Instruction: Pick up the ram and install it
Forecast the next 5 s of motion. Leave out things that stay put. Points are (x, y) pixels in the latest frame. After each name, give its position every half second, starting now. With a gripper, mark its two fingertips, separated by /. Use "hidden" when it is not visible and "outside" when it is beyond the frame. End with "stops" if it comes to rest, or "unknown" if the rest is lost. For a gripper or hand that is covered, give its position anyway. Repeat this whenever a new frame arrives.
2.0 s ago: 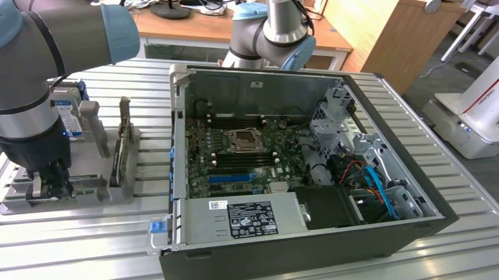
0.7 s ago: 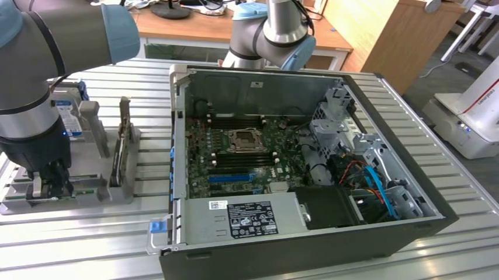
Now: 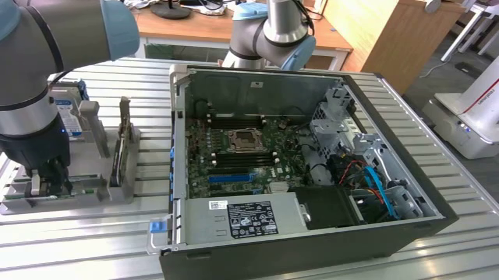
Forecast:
green RAM stick: (49, 194) (48, 193) (46, 192) (44, 190) (42, 187) (41, 184) (38, 181) (36, 177) (34, 173) (30, 168) (27, 163)
black robot gripper: (62, 194)/(62, 191) (61, 192)/(61, 190) (60, 190)/(60, 188) (58, 188)/(59, 185) (56, 185)/(57, 183) (55, 182)/(56, 180) (53, 179)/(54, 177) (51, 175)/(52, 173) (48, 171)/(49, 169) (45, 166)/(46, 164) (42, 161)/(43, 159)

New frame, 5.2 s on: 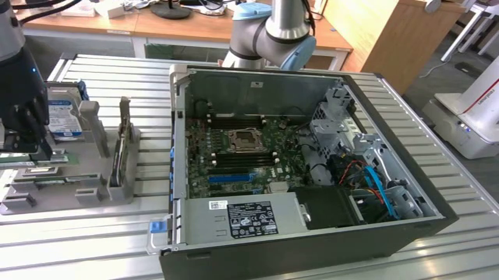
green RAM stick: (26, 161) (23, 156) (20, 151) (16, 145) (12, 140) (8, 133) (4, 126) (1, 120) (0, 113) (0, 107) (0, 101)
black robot gripper: (41, 159)/(42, 157) (38, 155)/(39, 152) (34, 150)/(36, 147) (30, 143)/(32, 141) (26, 138)/(28, 135) (22, 130)/(23, 128) (17, 123)/(18, 121) (12, 116)/(14, 114) (9, 110)/(10, 107) (5, 103)/(7, 101) (2, 97)/(4, 95)

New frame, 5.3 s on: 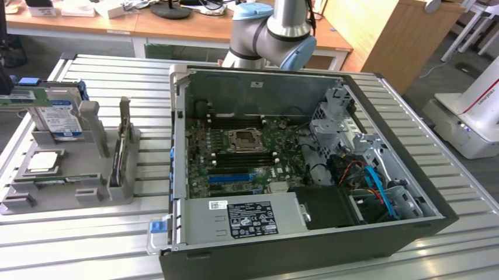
green RAM stick: (0, 98) (0, 96) (0, 95) (1, 95) (1, 95) (2, 95) (5, 95) (13, 95) (19, 95) (24, 95) (29, 95)
black robot gripper: (1, 94)/(2, 92) (0, 92)/(1, 90) (2, 91)/(2, 89) (6, 91)/(6, 89) (10, 91)/(11, 89) (14, 92)/(15, 89) (20, 92)/(21, 89) (29, 92)/(30, 89) (34, 93)/(36, 90) (40, 93)/(42, 90) (46, 93)/(48, 90)

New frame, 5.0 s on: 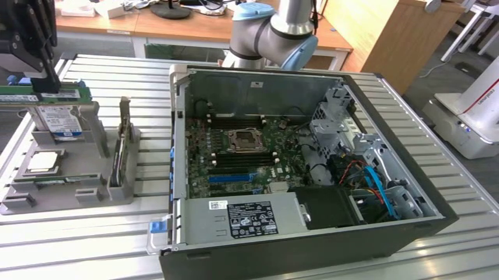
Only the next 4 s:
green RAM stick: (29, 95) (35, 95) (42, 95) (48, 96) (56, 96) (62, 96) (69, 96) (77, 97) (87, 97)
black robot gripper: (46, 93)/(48, 90) (53, 93)/(55, 90) (60, 93)/(62, 91) (68, 93)/(69, 91) (75, 93)/(77, 91) (83, 93)/(84, 91) (90, 93)/(92, 91) (98, 94)/(99, 92) (107, 94)/(109, 92)

